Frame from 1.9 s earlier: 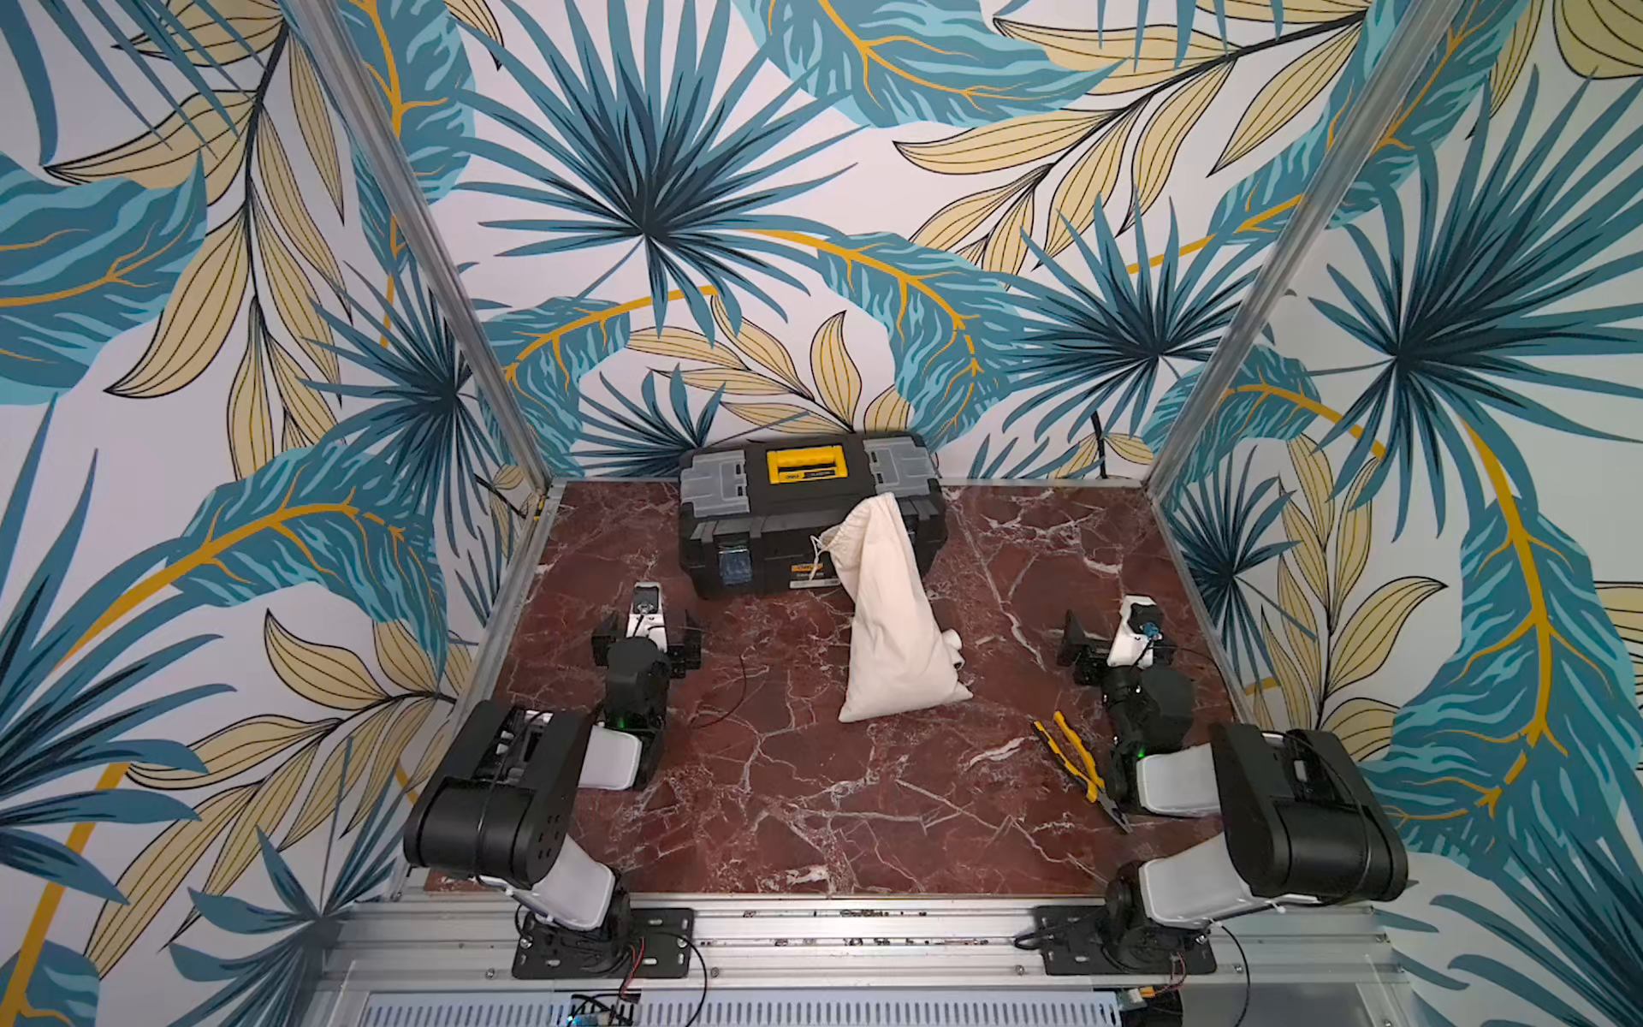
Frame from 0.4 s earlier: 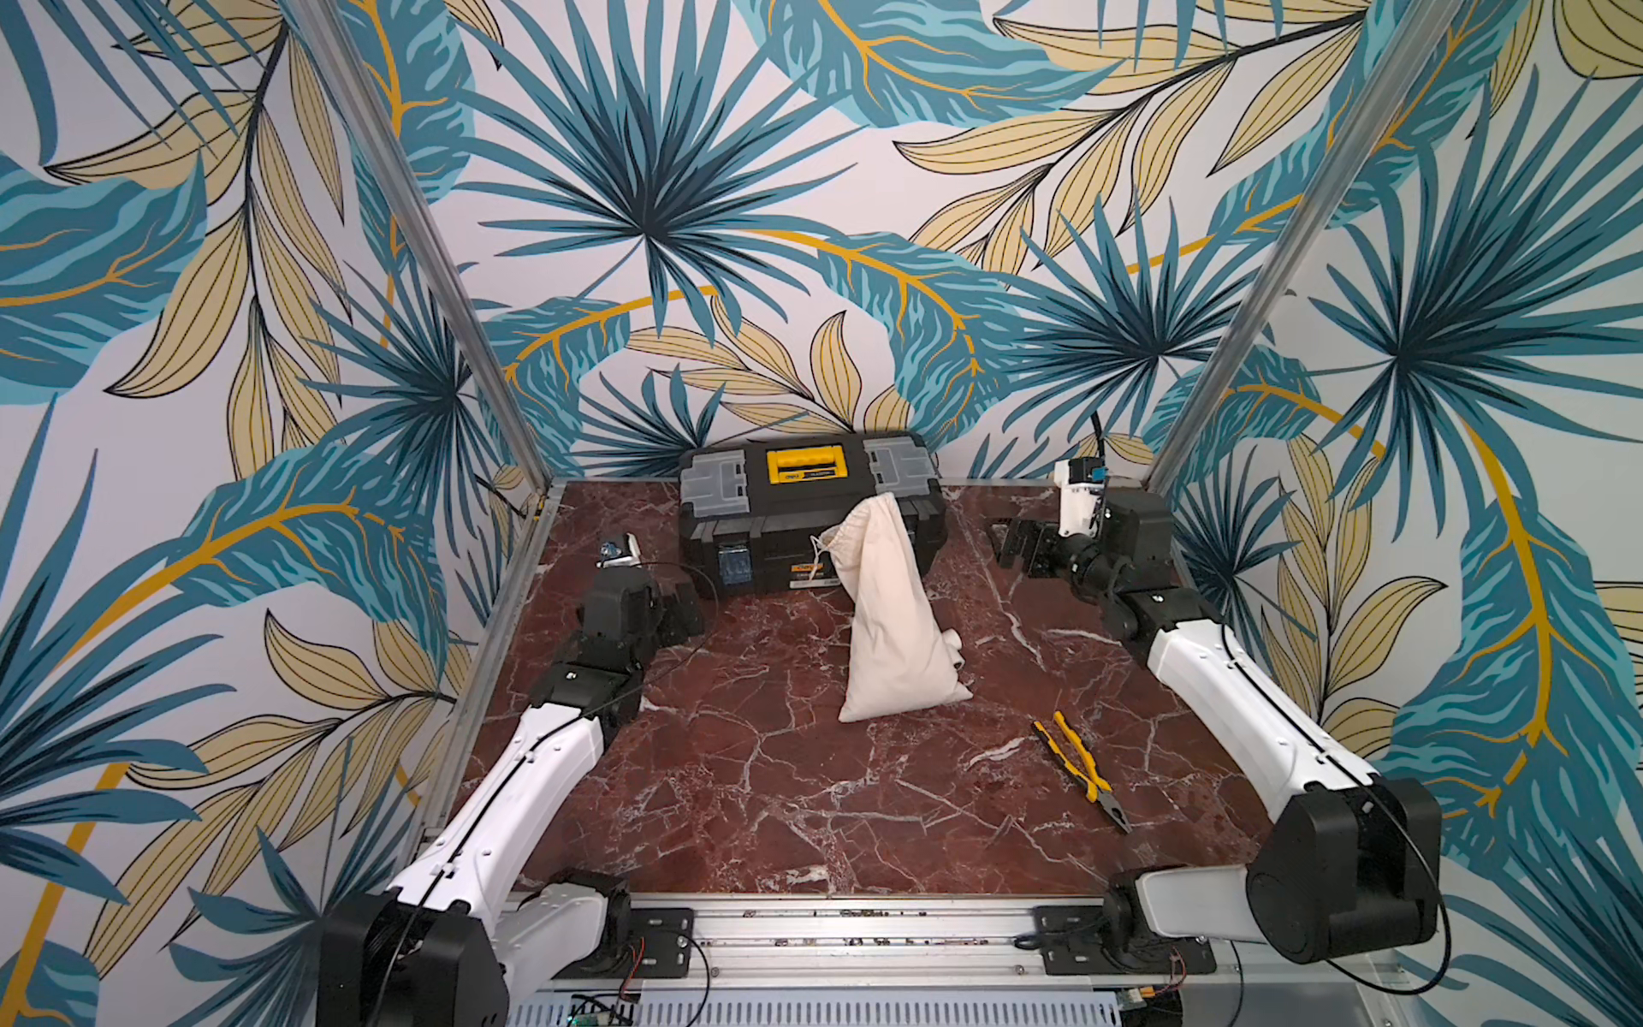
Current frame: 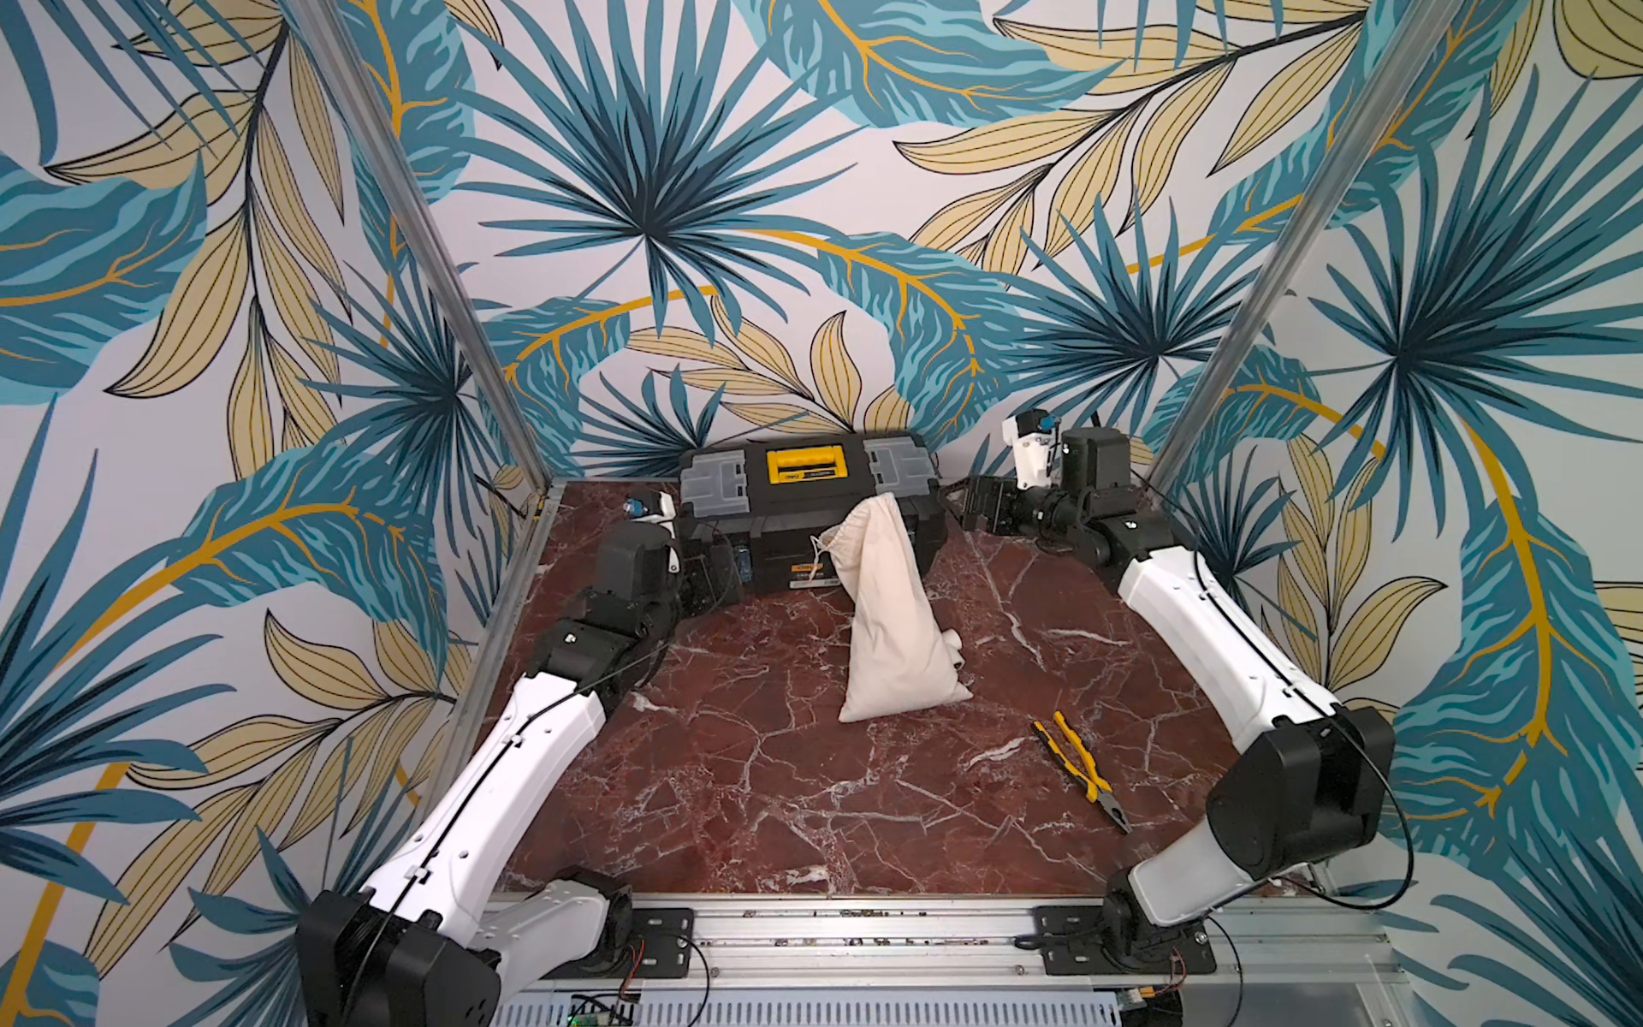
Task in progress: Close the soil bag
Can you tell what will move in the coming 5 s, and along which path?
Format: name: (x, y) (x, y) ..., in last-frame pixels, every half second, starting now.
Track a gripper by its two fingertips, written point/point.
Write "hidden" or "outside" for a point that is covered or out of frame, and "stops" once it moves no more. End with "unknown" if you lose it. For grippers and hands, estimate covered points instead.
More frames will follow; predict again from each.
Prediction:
cream cloth drawstring bag: (893, 619) (893, 619) (893, 619) (893, 619) (890, 618) (868, 608) (836, 621) (816, 685) stops
robot's left gripper: (676, 571)/(740, 556) (729, 576)/(787, 556) (745, 585)/(801, 565) (749, 589)/(804, 564) (751, 593)/(808, 571) (734, 582)/(791, 560) (688, 554)/(745, 529) (699, 569)/(755, 550) (738, 576)/(793, 601) (755, 596)/(789, 632) (770, 611)/(794, 640)
robot's right gripper: (942, 492)/(990, 495) (902, 489)/(948, 495) (884, 512)/(935, 511) (878, 524)/(913, 519) (886, 537)/(887, 537) (878, 539)/(878, 539) (846, 560)/(846, 560) (843, 634)/(843, 633) stops

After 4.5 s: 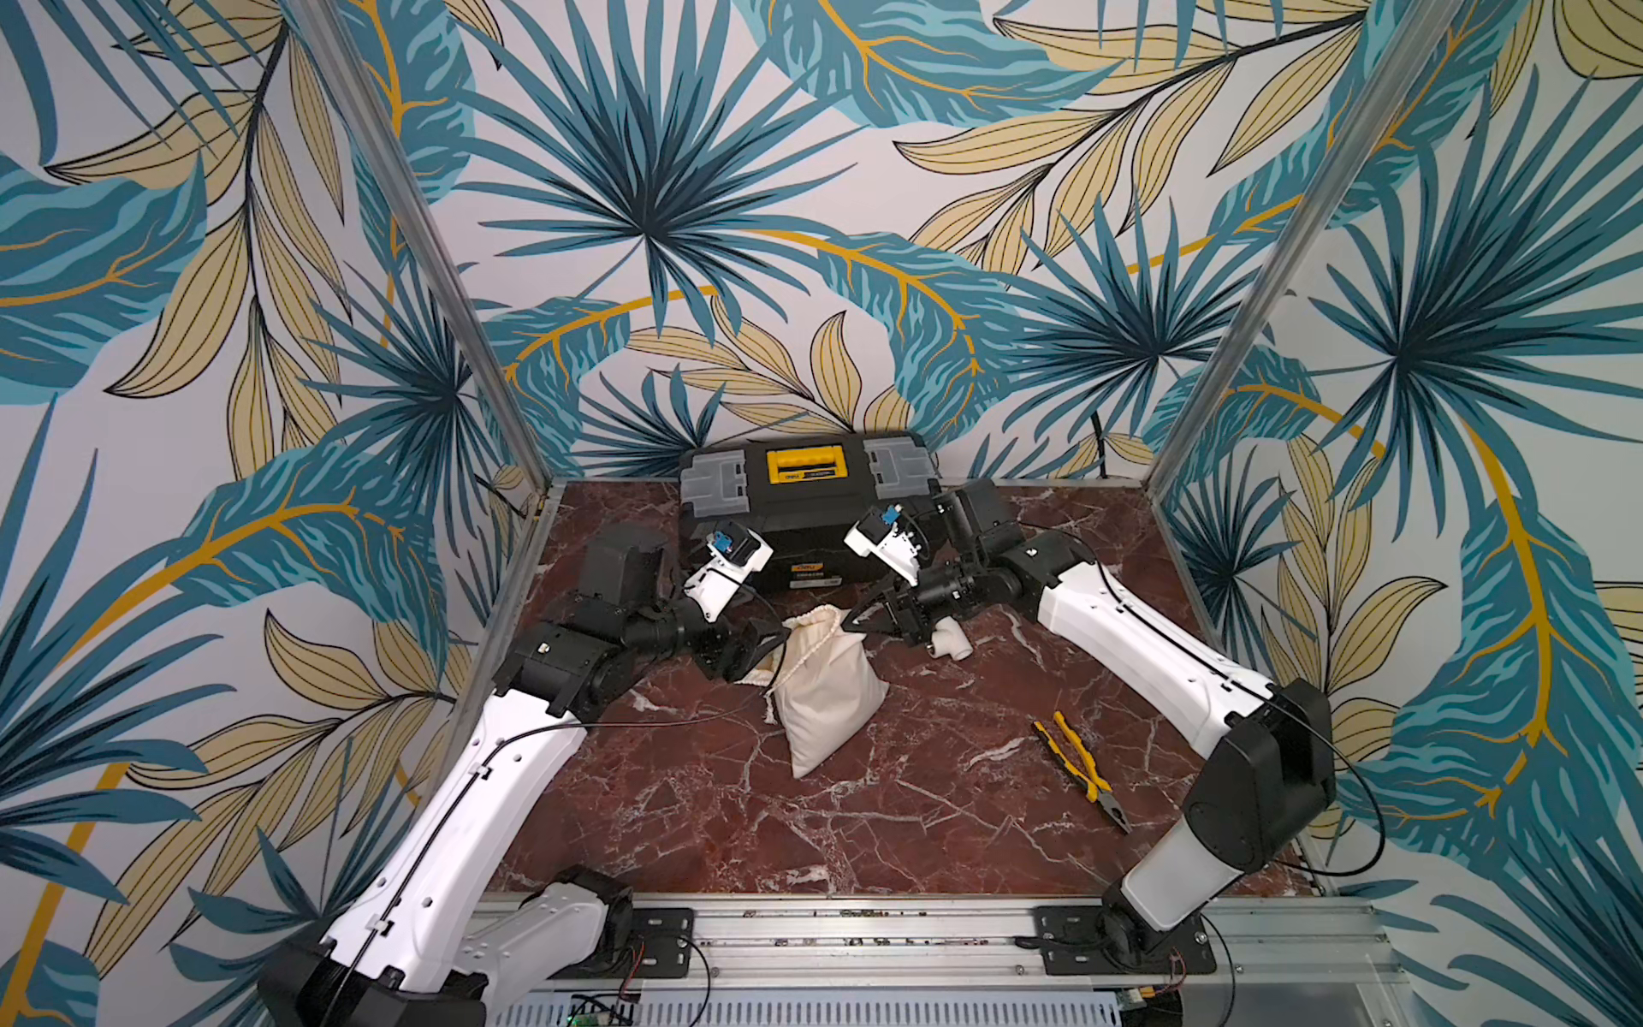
cream cloth drawstring bag: (819, 686) (819, 684) (819, 682) (819, 680) (813, 671) (808, 663) (808, 656) (818, 638) (827, 628) (827, 642) (827, 646)
robot's left gripper: (755, 596)/(789, 633) (770, 611)/(794, 640) (792, 623)/(792, 624) (803, 605)/(804, 605) (814, 594)/(815, 594) (800, 573)/(801, 573) (799, 572)/(800, 572) (792, 569)/(793, 569) (780, 594)/(781, 593) (769, 588)/(827, 597) (774, 592)/(821, 620)
robot's right gripper: (844, 626)/(844, 626) (845, 626)/(845, 626) (848, 625)/(858, 607) (862, 596)/(886, 586) (875, 579)/(904, 572) (850, 592)/(886, 581) (840, 603)/(879, 593) (864, 595)/(864, 594) (861, 556)/(862, 556) (855, 575)/(855, 575) (850, 576)/(850, 576)

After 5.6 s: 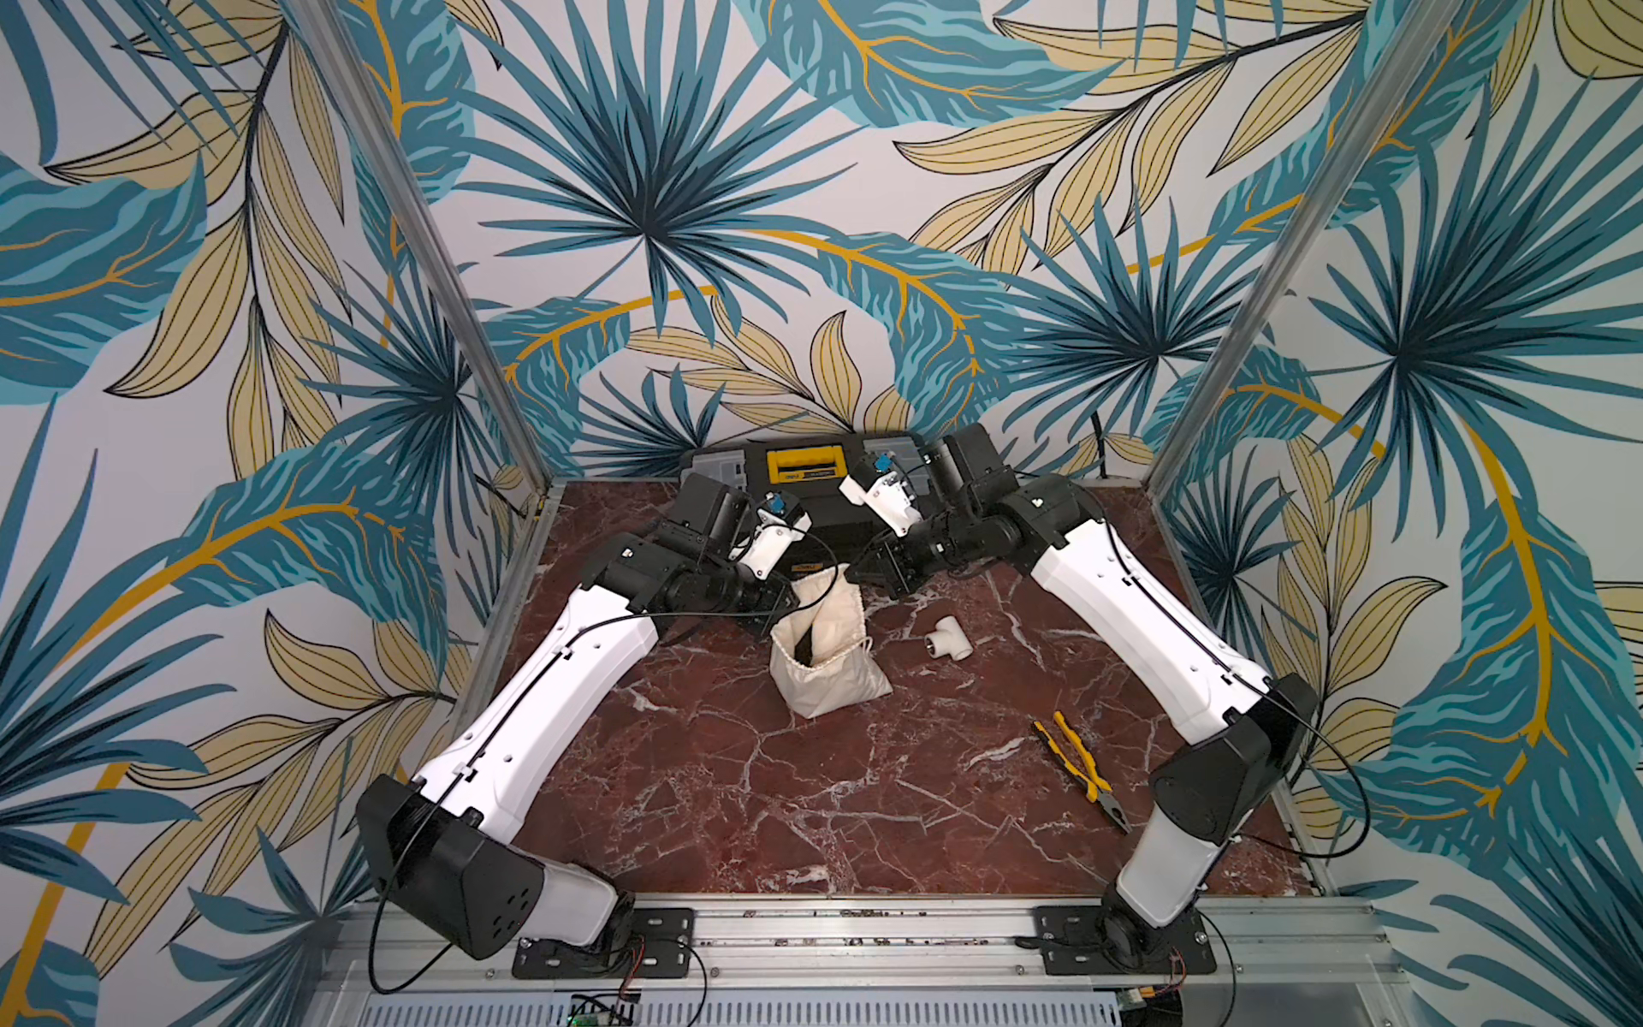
robot's left gripper: (787, 599)/(797, 605) (797, 593)/(799, 594) (795, 588)/(802, 590) (790, 586)/(807, 593) (785, 580)/(789, 581) (776, 565)/(780, 565) (760, 614)/(766, 614) (762, 592)/(768, 592) stops
robot's right gripper: (849, 577)/(849, 577) (840, 604)/(860, 596) (857, 609)/(857, 609) (861, 603)/(862, 603) (864, 615)/(870, 613) (885, 564)/(885, 564) (865, 583)/(878, 576) (892, 569)/(916, 553) (887, 633)/(904, 612) (875, 623)/(889, 605) (889, 621)/(890, 621)

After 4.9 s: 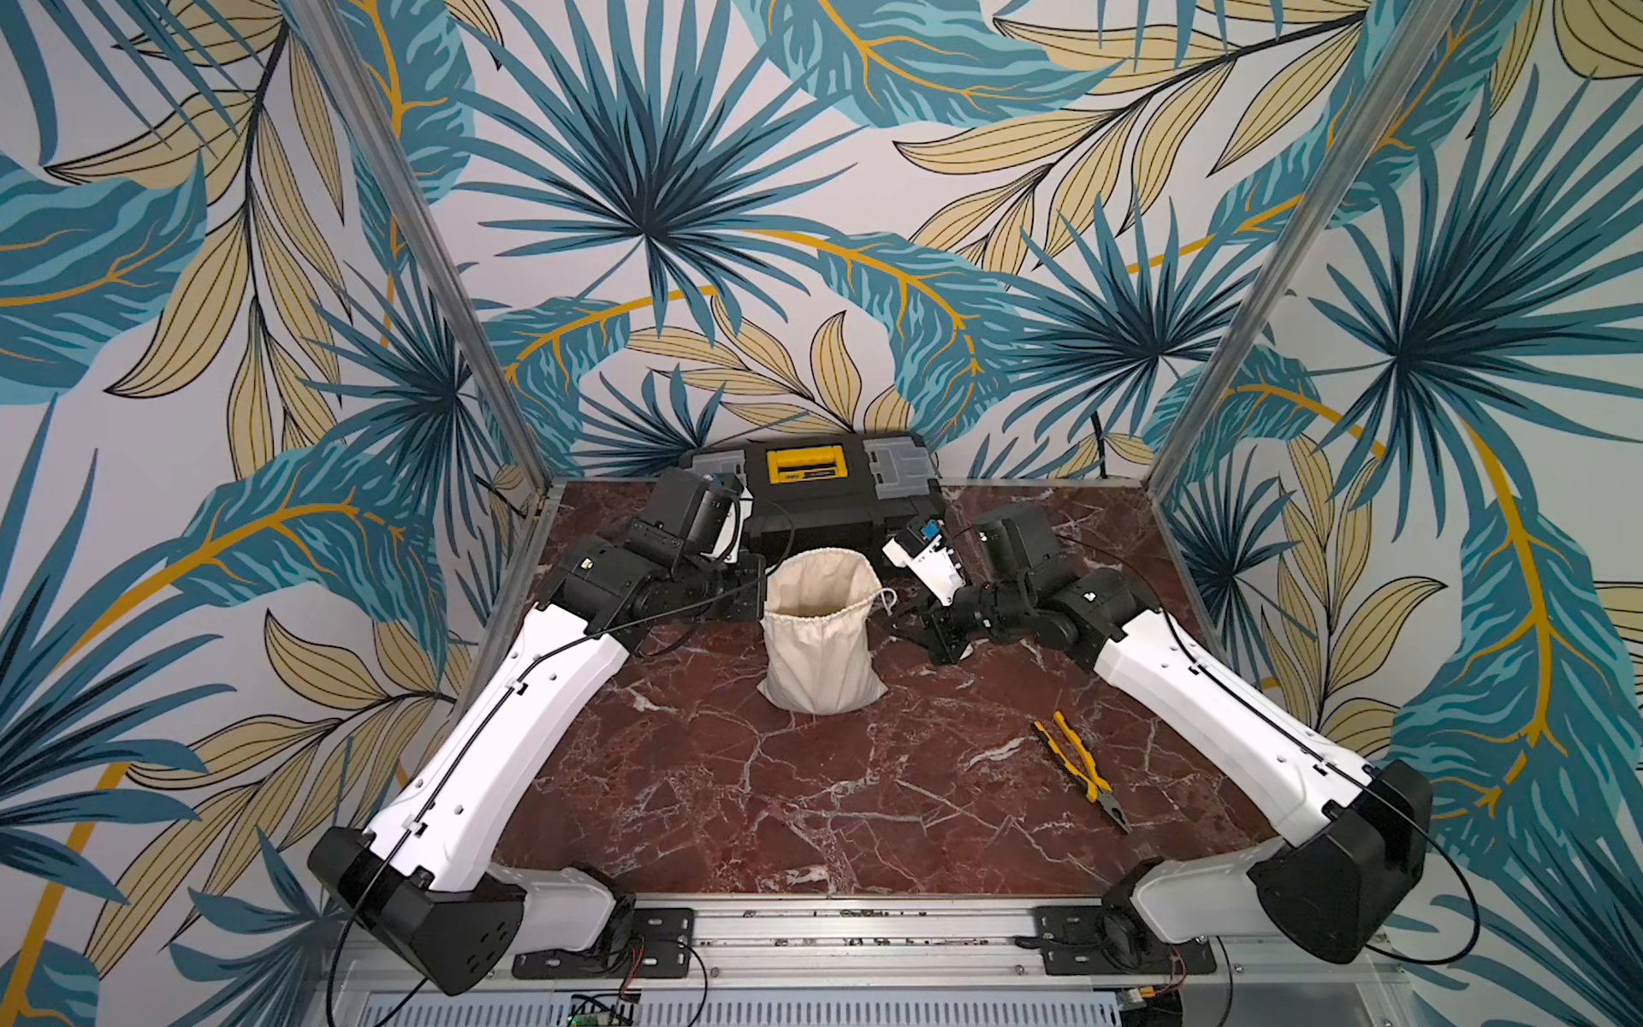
cream cloth drawstring bag: (821, 634) (821, 637) (819, 652) (827, 653) (840, 647) (877, 646) (897, 645) (892, 644) stops
robot's left gripper: (756, 591)/(764, 590) (751, 592)/(761, 592) (734, 609)/(748, 611) (735, 608)/(751, 611) (719, 603)/(740, 607) (713, 594)/(733, 598) (846, 576)/(870, 605) (904, 557)/(920, 594) (927, 551)/(939, 588) (942, 552)/(949, 577) (944, 562)/(947, 571)
robot's right gripper: (885, 626)/(886, 626) (913, 583)/(913, 582) (922, 615)/(922, 614) (940, 605)/(941, 604) (954, 570)/(955, 569) (951, 534)/(951, 533) (930, 530)/(930, 529) stops

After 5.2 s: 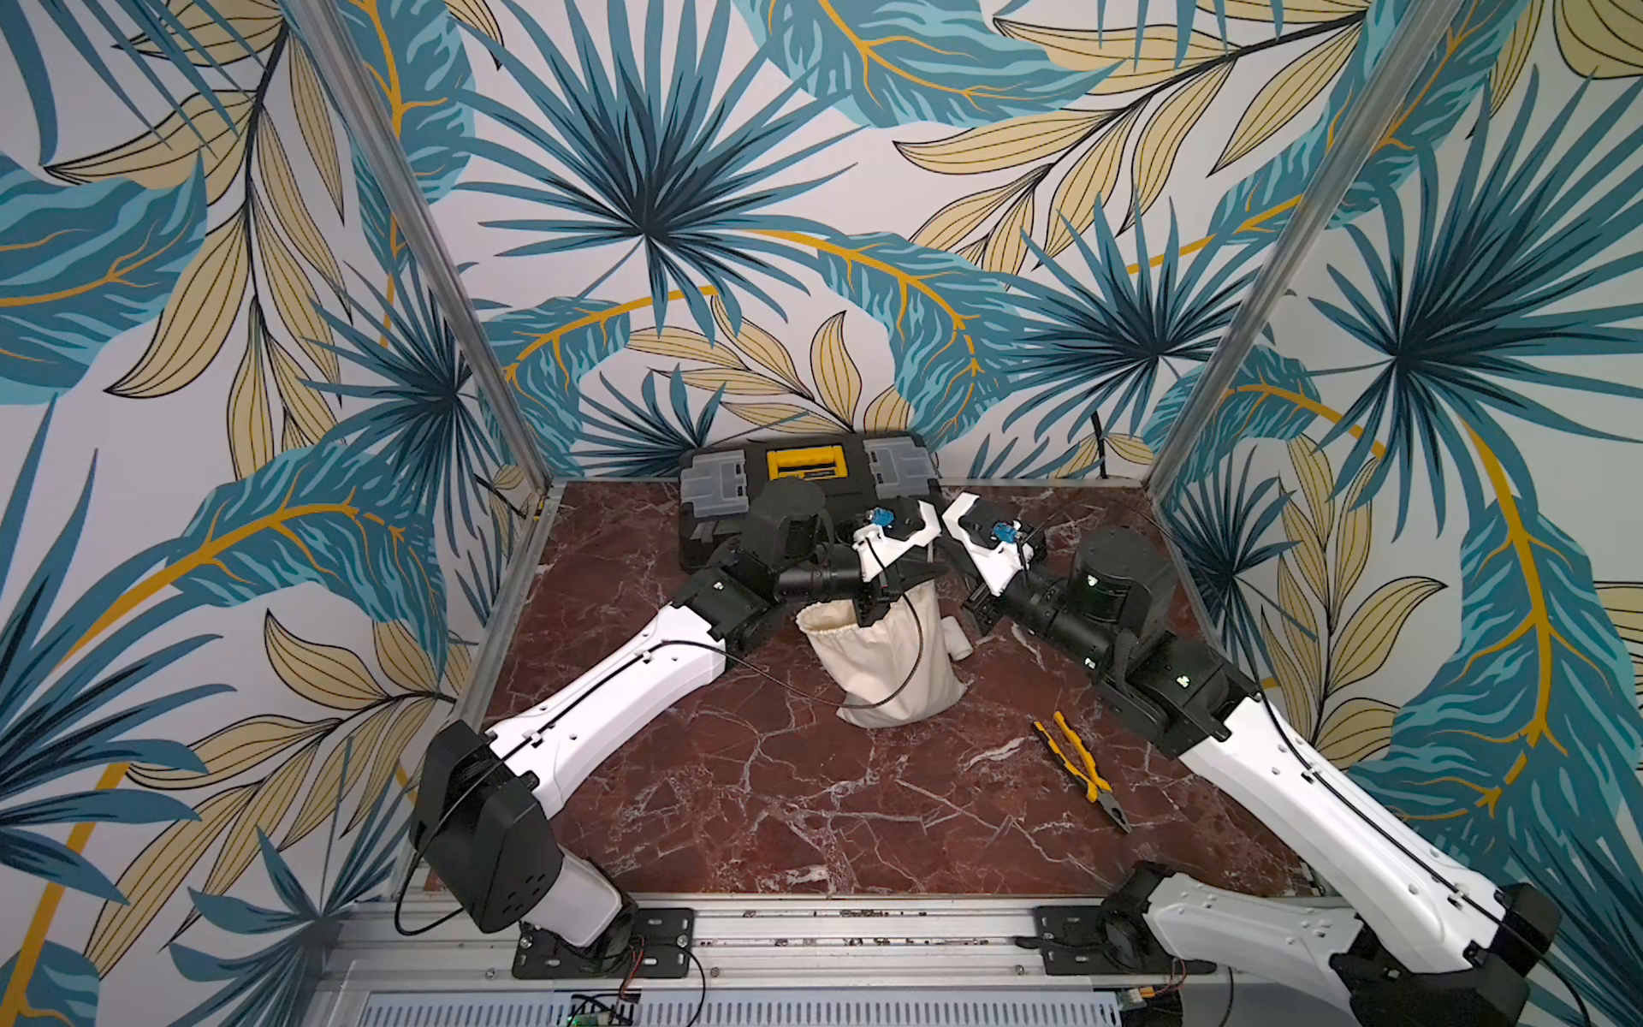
robot's left gripper: (945, 565)/(947, 570) (936, 560)/(937, 563) (925, 562)/(927, 567) (921, 564)/(923, 569) (918, 567)/(920, 572) (915, 569)/(917, 573) (911, 570)/(914, 576) (906, 569)/(909, 575) (899, 572)/(902, 580) stops
robot's right gripper: (931, 535)/(932, 534) (936, 531)/(937, 530) (939, 527)/(940, 526) (939, 521)/(940, 520) (942, 518)/(943, 517) (952, 516)/(953, 515) (963, 505)/(963, 504) (967, 502)/(968, 501) (975, 496)/(976, 495) (984, 488)/(986, 488) (1002, 476)/(1003, 475)

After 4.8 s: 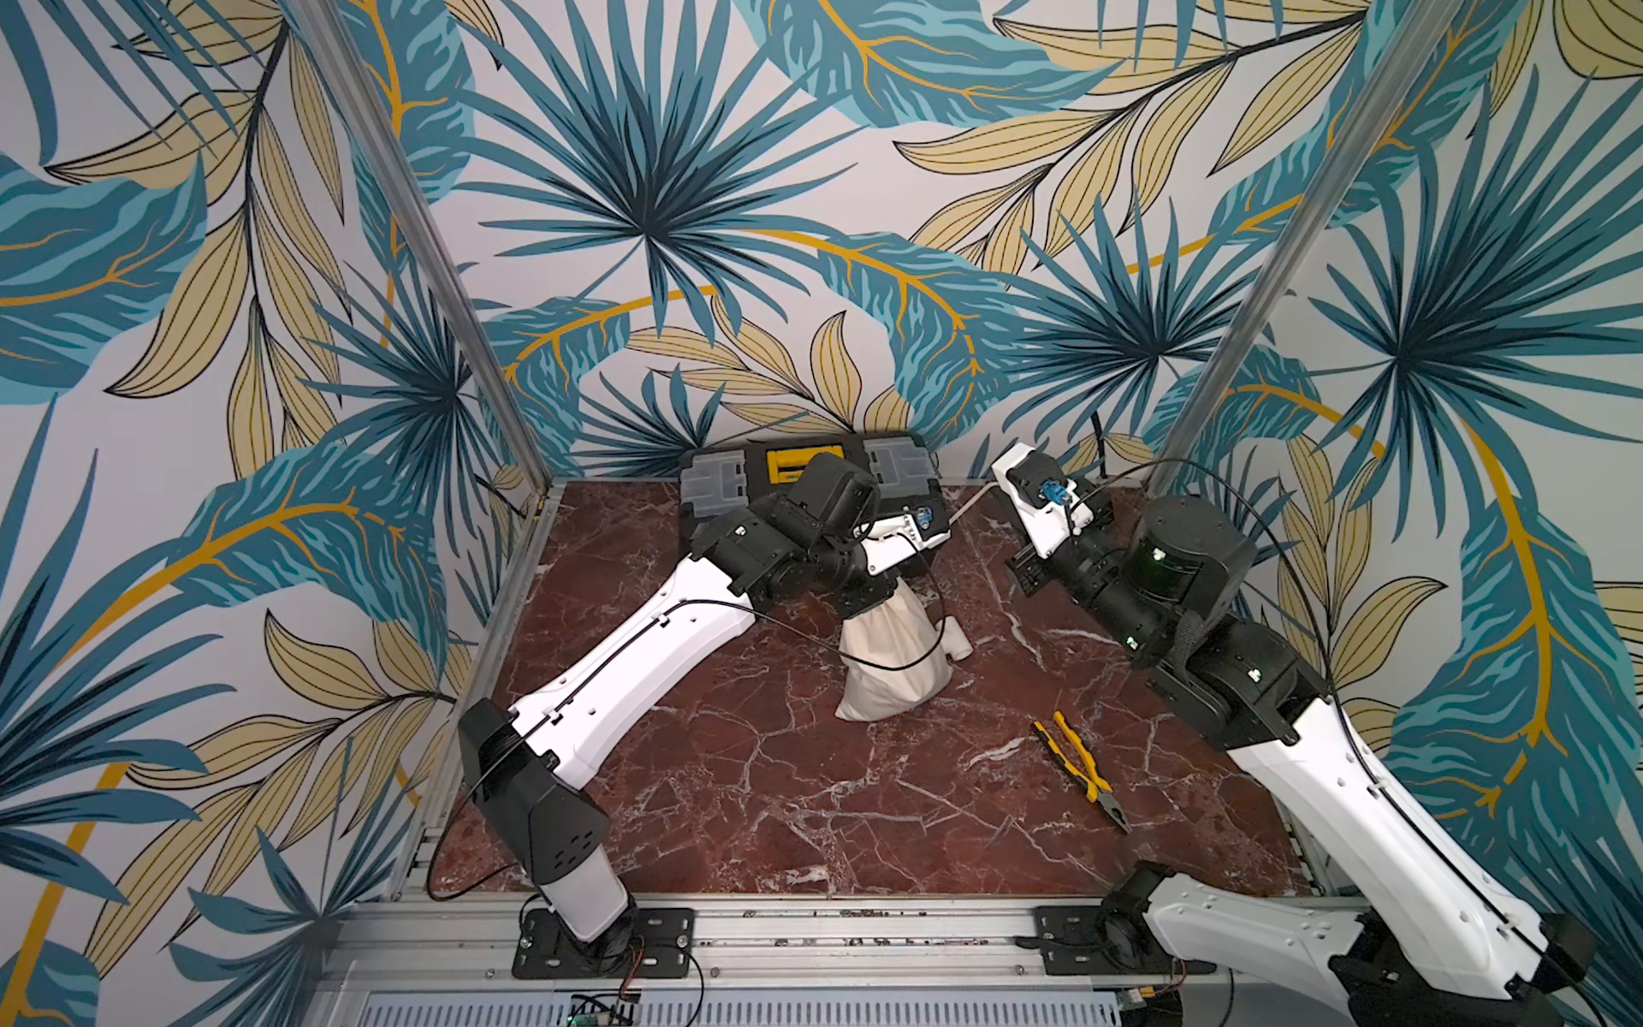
cream cloth drawstring bag: (888, 644) (883, 646) (880, 647) (879, 648) (878, 653) (877, 658) (873, 660) (866, 660) stops
robot's left gripper: (887, 571)/(891, 580) (888, 570)/(893, 579) (885, 571)/(889, 581) (885, 574)/(888, 580) (871, 581)/(874, 587) (857, 590)/(861, 596) stops
robot's right gripper: (993, 480)/(994, 479) (1016, 474)/(1017, 474) (1026, 475)/(1027, 474) (1026, 476)/(1028, 475) (1025, 492)/(1026, 491) (1021, 526)/(1022, 525) (990, 590)/(991, 589) (950, 646)/(950, 645) (927, 672)/(935, 667) (925, 677)/(959, 652) (914, 619)/(961, 570)

